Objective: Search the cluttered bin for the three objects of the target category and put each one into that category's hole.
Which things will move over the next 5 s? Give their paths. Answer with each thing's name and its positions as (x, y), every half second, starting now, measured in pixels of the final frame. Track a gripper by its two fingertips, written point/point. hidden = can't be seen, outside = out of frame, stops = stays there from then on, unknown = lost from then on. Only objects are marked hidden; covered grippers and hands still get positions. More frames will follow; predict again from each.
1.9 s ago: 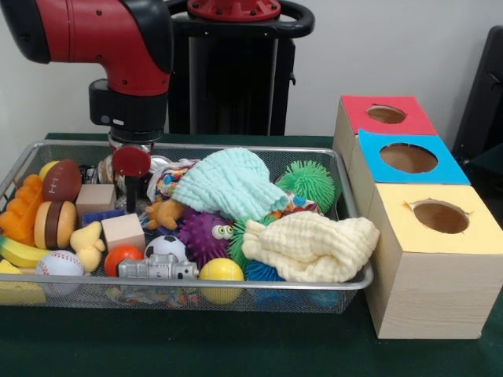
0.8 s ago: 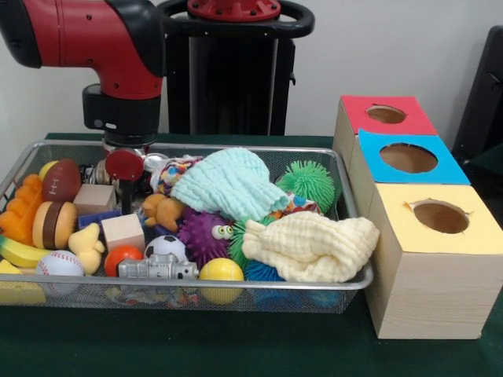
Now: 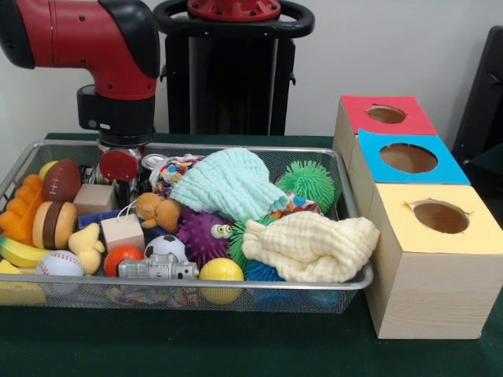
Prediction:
gripper: (127, 207)/(127, 207) (123, 207)/(123, 207) (117, 186)/(117, 186) (110, 174)/(110, 174) (133, 182)/(133, 182) (148, 180)/(144, 192) (152, 181)/(148, 192) (144, 184)/(140, 195) (138, 187)/(133, 197) (141, 192)/(137, 203) (142, 198)/(139, 209)

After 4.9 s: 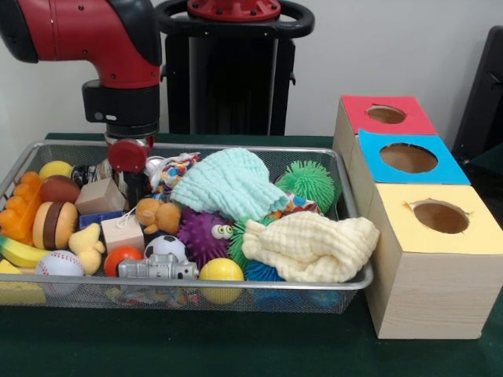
crushed clear plastic bottle with blue label: (134, 214) (134, 214) (134, 214) (136, 215) (141, 209) stops
gripper: (142, 197)/(139, 208) (141, 198)/(139, 209) (137, 200)/(134, 211) (125, 211)/(119, 218) (119, 226)/(119, 226) (120, 228)/(120, 228) (120, 228)/(119, 229) (125, 226)/(118, 233) (124, 219)/(117, 227) (125, 190)/(116, 198) (130, 189)/(122, 197)

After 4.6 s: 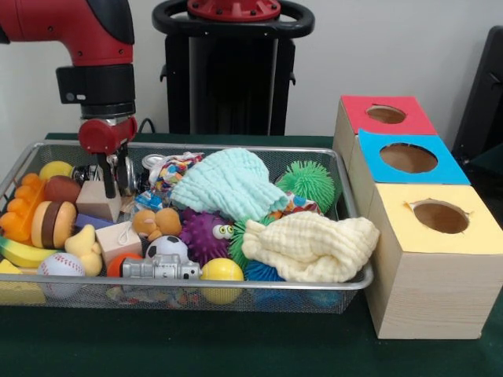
gripper: (125, 189)/(116, 197) (131, 189)/(123, 197) (131, 189)/(124, 198) (131, 189)/(123, 197) (130, 189)/(121, 197) (140, 190)/(132, 198) (153, 185)/(147, 195) stops

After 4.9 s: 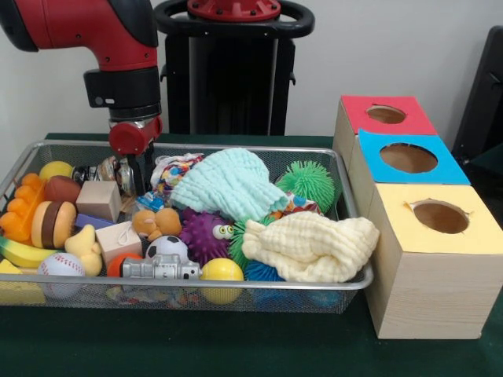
crushed clear plastic bottle with blue label: (142, 207) (142, 207) (143, 208) (144, 209) (143, 210) (143, 211) (145, 211) (145, 211) (136, 210) stops
gripper: (153, 184)/(147, 193) (153, 184)/(146, 193) (155, 186)/(149, 195) (158, 191)/(149, 200) (163, 195)/(155, 203) (172, 199)/(166, 206) (177, 203)/(173, 211) (174, 207)/(175, 214) (160, 204)/(160, 211) (139, 201)/(136, 208) (140, 201)/(137, 208)

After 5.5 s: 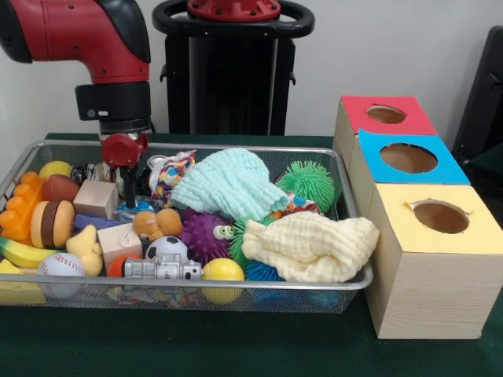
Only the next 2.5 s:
crushed clear plastic bottle with blue label: (132, 214) (133, 216) (132, 207) (123, 185) (113, 162) (125, 121)
gripper: (137, 203)/(136, 205) (140, 204)/(139, 206) (139, 192)/(137, 194) (123, 165)/(120, 167) (111, 144)/(108, 145) (124, 100)/(120, 100)

